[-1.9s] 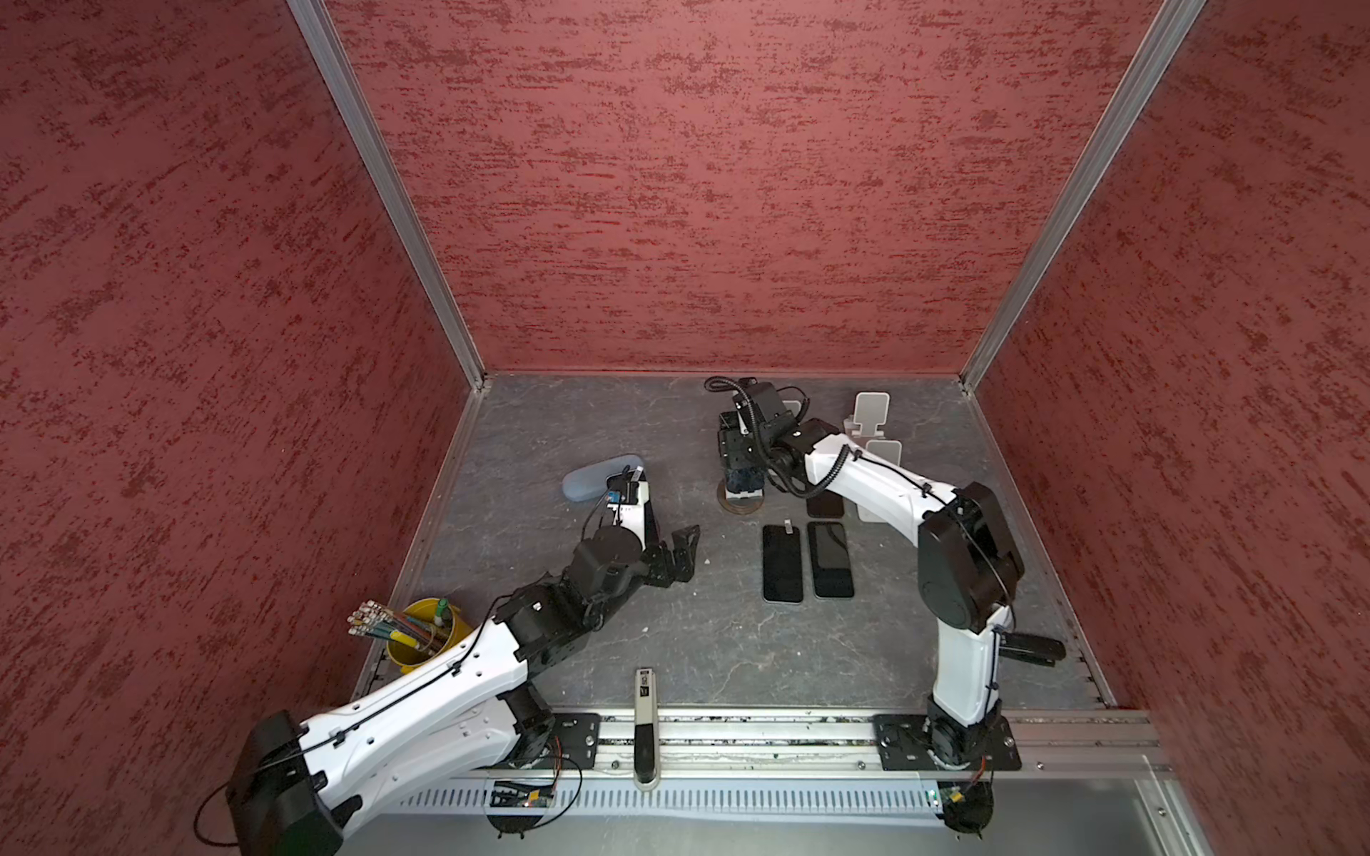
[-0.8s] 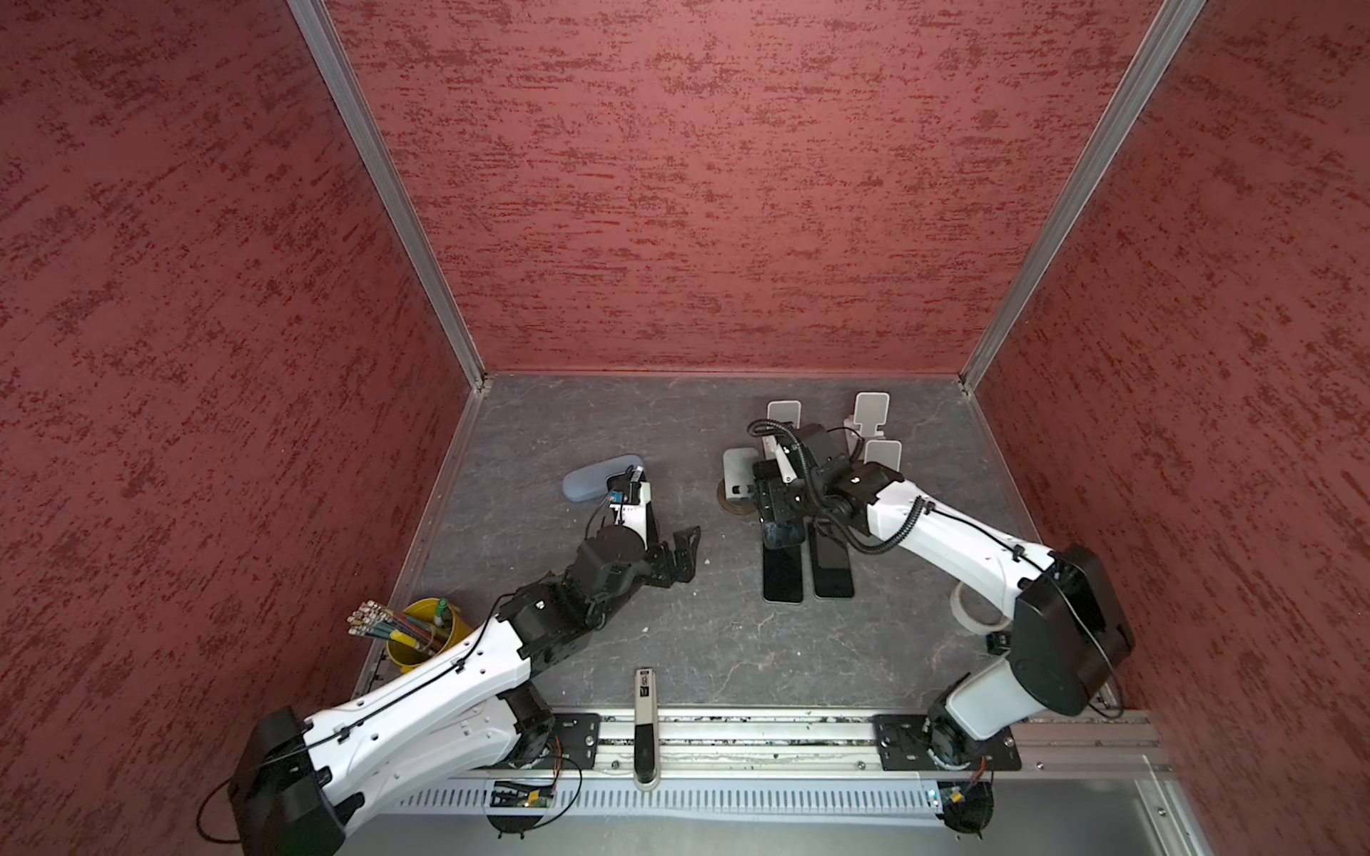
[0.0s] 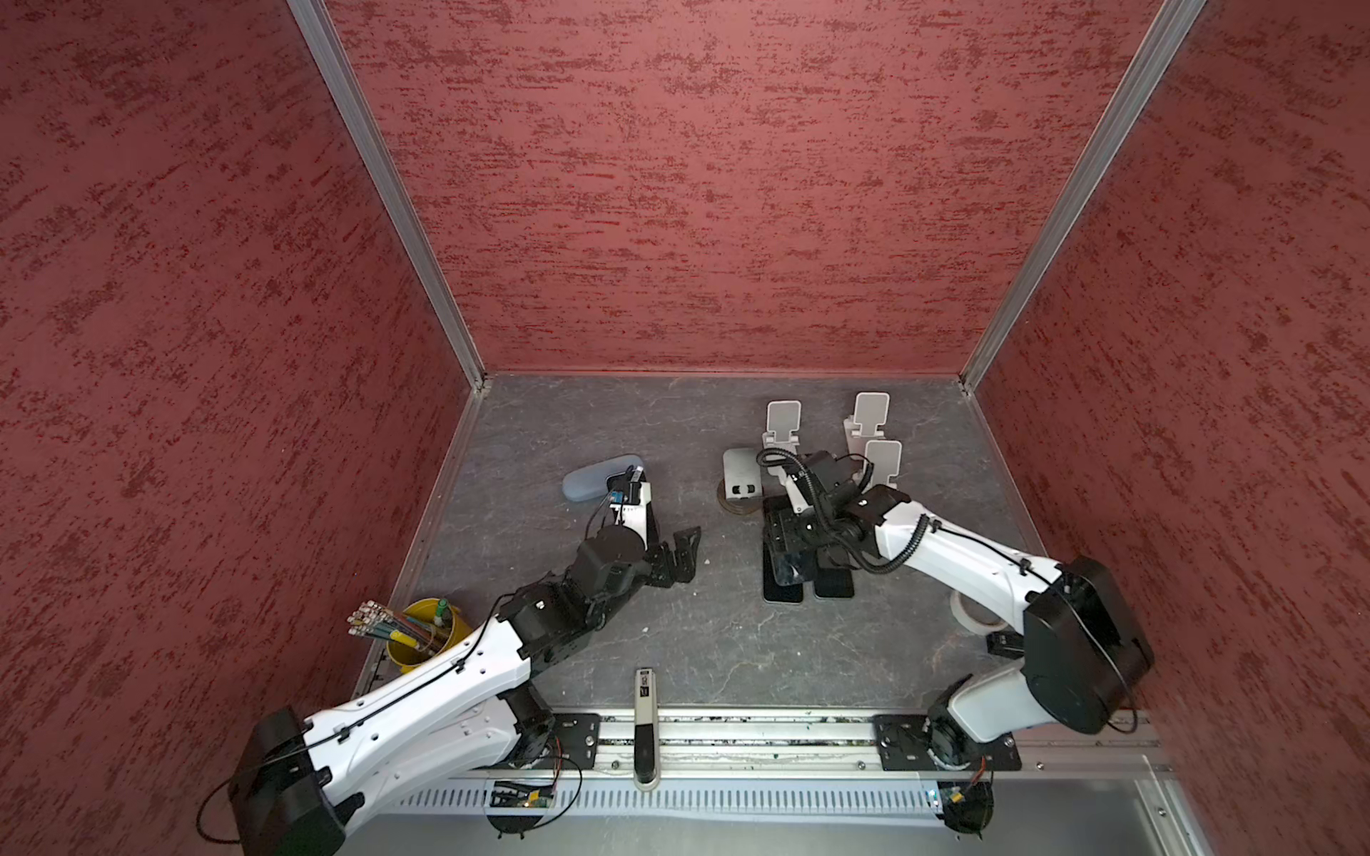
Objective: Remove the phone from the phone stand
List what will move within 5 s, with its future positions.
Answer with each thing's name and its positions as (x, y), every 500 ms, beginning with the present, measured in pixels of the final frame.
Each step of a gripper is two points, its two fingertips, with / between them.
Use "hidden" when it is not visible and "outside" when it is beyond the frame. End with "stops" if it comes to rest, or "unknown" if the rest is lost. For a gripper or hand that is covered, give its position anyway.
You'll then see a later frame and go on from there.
black phone: (786, 541) (747, 569) (733, 576) (733, 581) (733, 582) (734, 582) (733, 579) (725, 571) stops
robot's left gripper: (647, 526)/(699, 532) (647, 526)/(699, 532) (643, 526)/(695, 533) (638, 528)/(690, 536) (633, 533)/(685, 540) (626, 535)/(678, 543) (623, 541)/(674, 549) (619, 541)/(670, 549) (612, 549)/(662, 556) stops
robot's right gripper: (764, 536)/(798, 529) (726, 564)/(759, 556) (706, 573)/(740, 566) (708, 577)/(743, 572) (708, 577)/(743, 570) (710, 576)/(745, 570) (711, 573)/(747, 568) (706, 562)/(742, 560) (702, 556)/(739, 556) (704, 554)/(742, 555) (712, 554)/(751, 554)

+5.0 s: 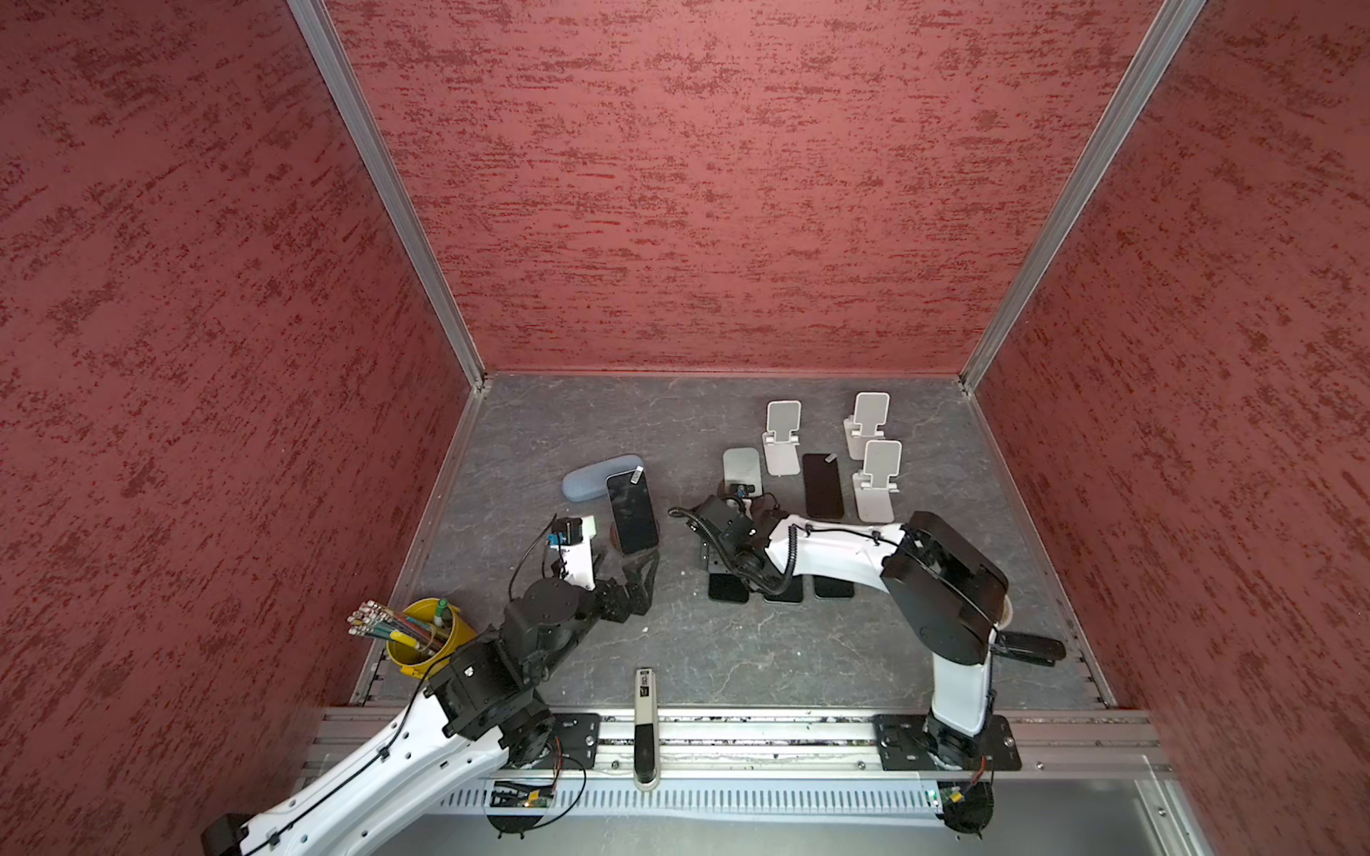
robot's left gripper: (608, 549)/(658, 555) (607, 549)/(657, 555) (608, 550)/(658, 555) (608, 551)/(659, 556) (600, 554)/(654, 553) (594, 552)/(650, 546) (604, 527)/(661, 519) (606, 515)/(661, 505) stops
robot's right gripper: (712, 554)/(751, 554) (719, 558)/(762, 556) (715, 558)/(759, 552) (710, 514)/(759, 505) (721, 493)/(771, 483) (716, 479)/(765, 466) (714, 476)/(763, 461) (734, 468)/(784, 453) (745, 473)/(794, 459) stops

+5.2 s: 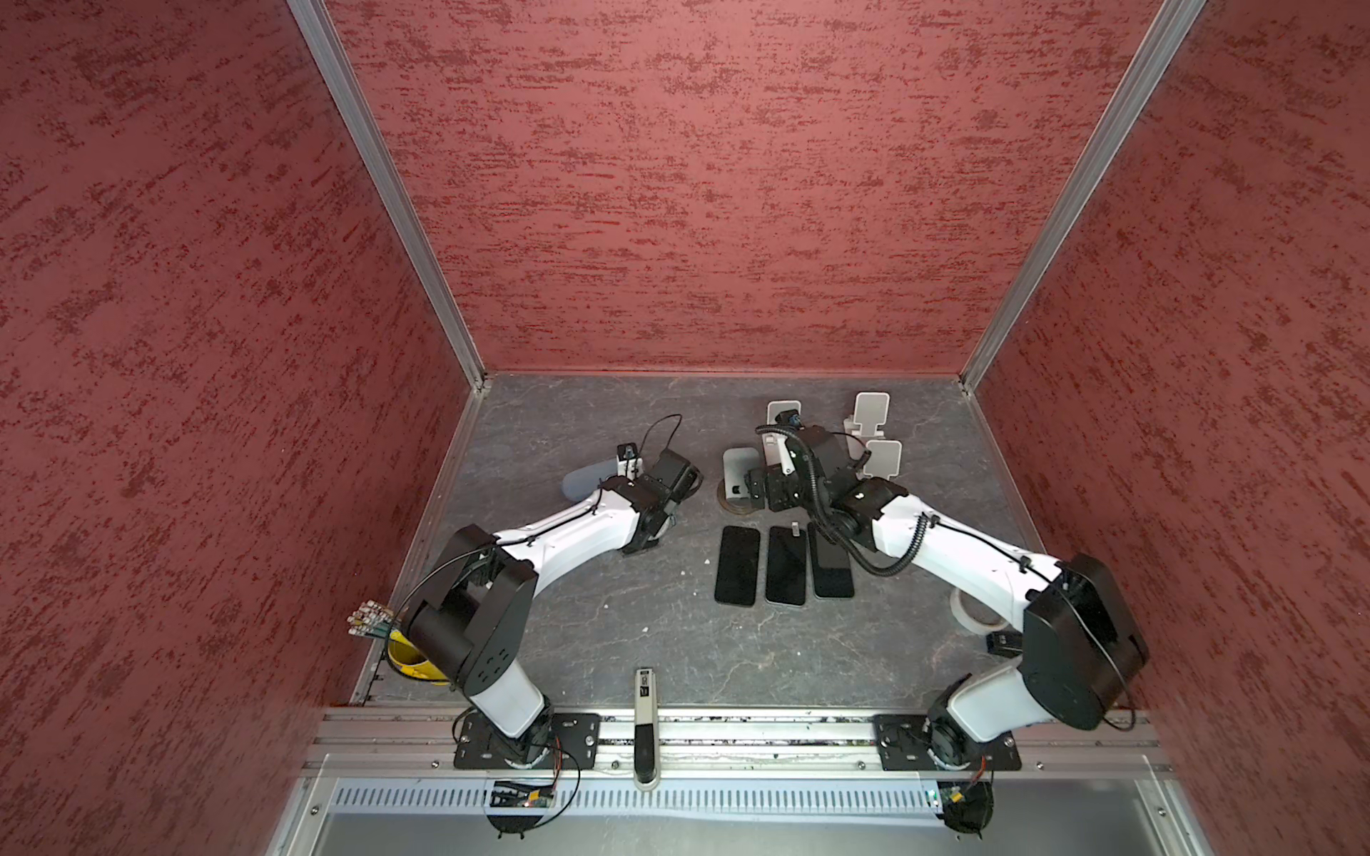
black phone with small sticker: (631, 511) (631, 511) (632, 511) (635, 512) (644, 516) (657, 520) (669, 528) (678, 535) (686, 543) stops
robot's left gripper: (608, 515)/(652, 507) (611, 514)/(649, 507) (611, 513)/(650, 506) (609, 511)/(648, 504) (614, 511)/(653, 506) (626, 507)/(667, 505) (637, 512)/(679, 512) (649, 518)/(691, 520) (661, 528)/(702, 532) (666, 540)/(706, 546) (671, 546)/(711, 551)

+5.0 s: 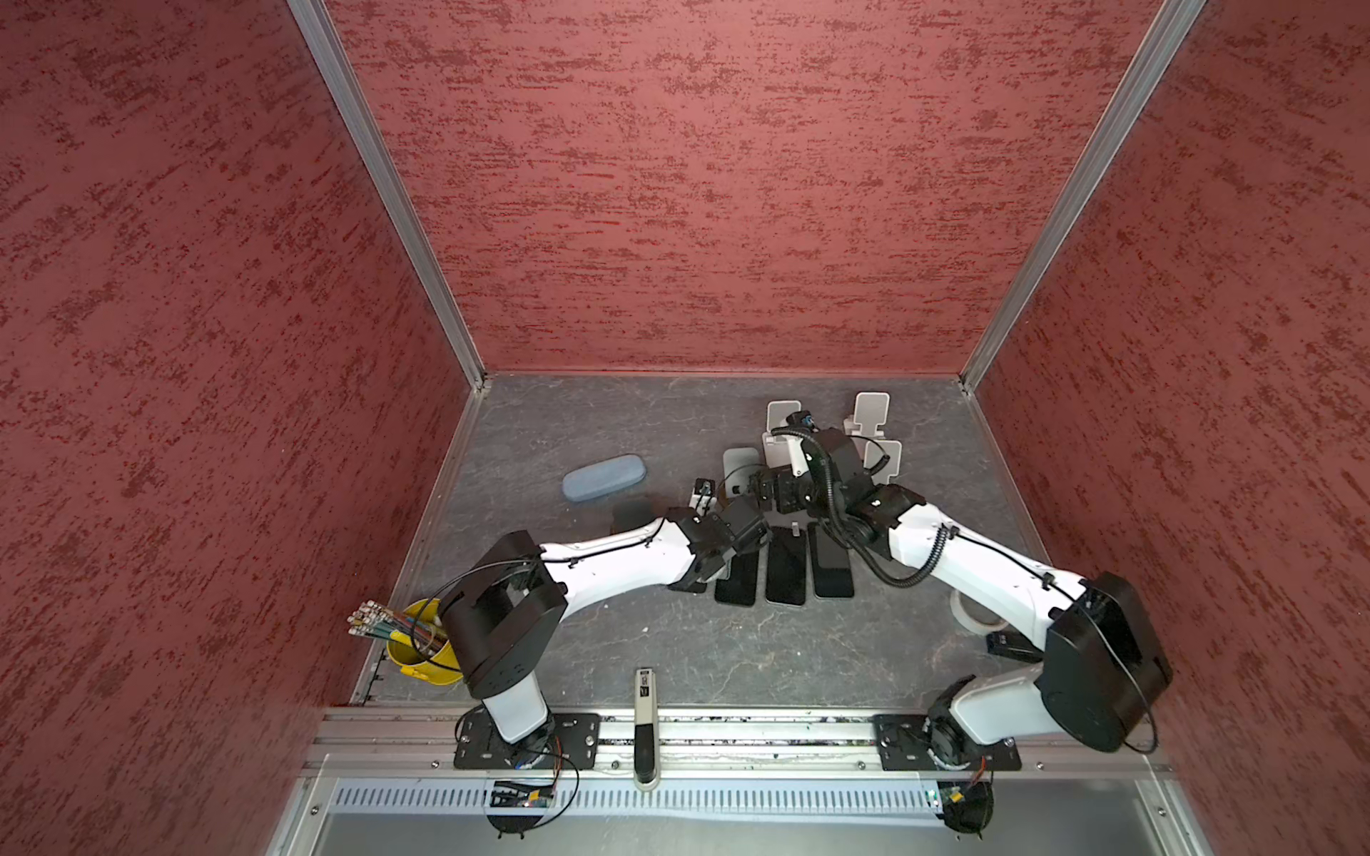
robot's left gripper: (671, 546)/(711, 552) (670, 554)/(709, 559) (669, 554)/(708, 559) (671, 558)/(709, 562) (671, 559)/(709, 563) (675, 557)/(713, 560) (680, 554)/(717, 555) (682, 553)/(719, 554) (679, 552)/(720, 553) (671, 551)/(719, 555) (649, 512)/(705, 514)
robot's right gripper: (752, 478)/(800, 466) (753, 477)/(801, 466) (753, 477)/(801, 466) (755, 479)/(802, 468) (756, 478)/(804, 467) (757, 477)/(804, 467) (757, 477)/(804, 467) (756, 477)/(804, 468) (755, 482)/(802, 472) (755, 478)/(803, 469) (778, 463)/(828, 457)

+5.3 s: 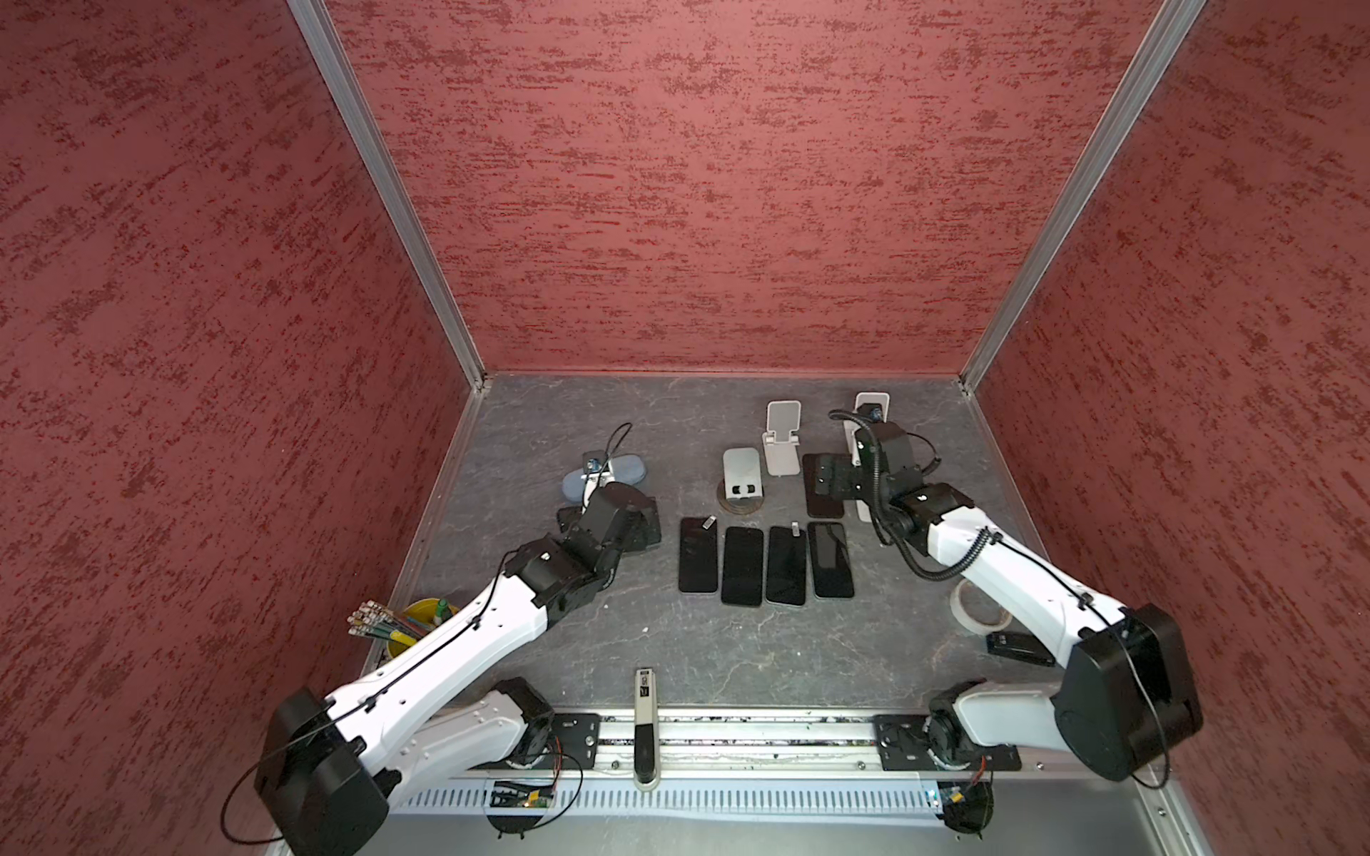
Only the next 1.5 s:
robot's left gripper: (591, 509)/(649, 503) (516, 517)/(573, 500) (498, 512)/(552, 494) (516, 483)/(566, 471)
robot's right gripper: (819, 462)/(871, 461) (888, 480)/(943, 491) (903, 484)/(956, 495) (893, 484)/(945, 492)

